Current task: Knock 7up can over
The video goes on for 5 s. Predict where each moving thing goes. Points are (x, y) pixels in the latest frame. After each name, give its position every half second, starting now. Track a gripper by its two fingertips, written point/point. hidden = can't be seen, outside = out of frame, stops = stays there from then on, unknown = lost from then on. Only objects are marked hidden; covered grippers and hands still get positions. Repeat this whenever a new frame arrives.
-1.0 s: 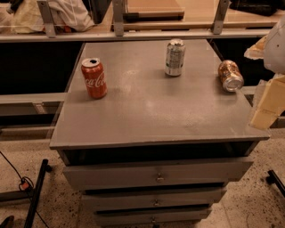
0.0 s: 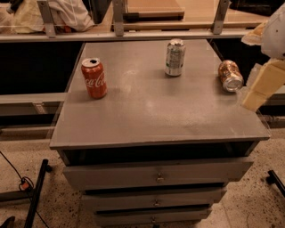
robot gripper: (244, 107)/(242, 40) (221, 89)/(226, 30) (196, 72)/(208, 31) (194, 69)/(206, 32) (188, 60)/(200, 33) (183, 57)/(199, 27) (178, 55)/(198, 21) (172, 59)/(190, 27) (169, 62)/(186, 33) (169, 65)/(183, 37) (168, 63)/(179, 41)

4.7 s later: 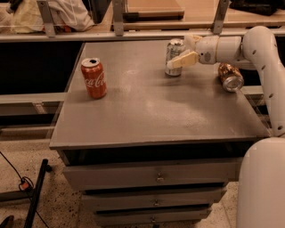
silver 7up can: (175, 57) (175, 57) (175, 56) (178, 53) (183, 47) (188, 45) (191, 49) (191, 64) (186, 76) (182, 74) (178, 78)
robot gripper: (168, 65)/(182, 39) (167, 62)/(177, 42) (166, 59)/(173, 45) (170, 56)/(176, 41) (175, 52)/(181, 37) (180, 52)/(183, 36) (183, 60)/(183, 41) (188, 77)/(183, 54) (185, 89)/(176, 68) (182, 87)/(173, 67) (183, 88)/(170, 63)

